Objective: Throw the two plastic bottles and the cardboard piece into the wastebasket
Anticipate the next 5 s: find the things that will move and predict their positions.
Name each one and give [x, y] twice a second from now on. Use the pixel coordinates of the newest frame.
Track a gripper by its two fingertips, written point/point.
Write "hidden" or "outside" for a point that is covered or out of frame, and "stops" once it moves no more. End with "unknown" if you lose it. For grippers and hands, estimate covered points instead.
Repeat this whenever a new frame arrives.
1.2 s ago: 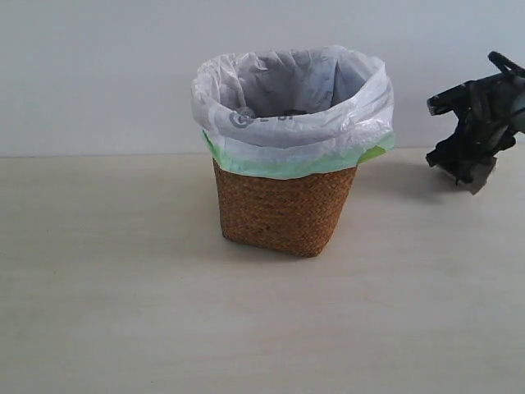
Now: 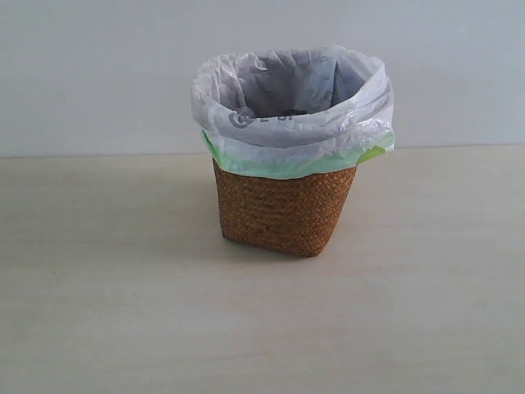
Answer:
robot's right gripper: outside outside outside/[377, 24] outside/[392, 15] outside outside outside outside stops

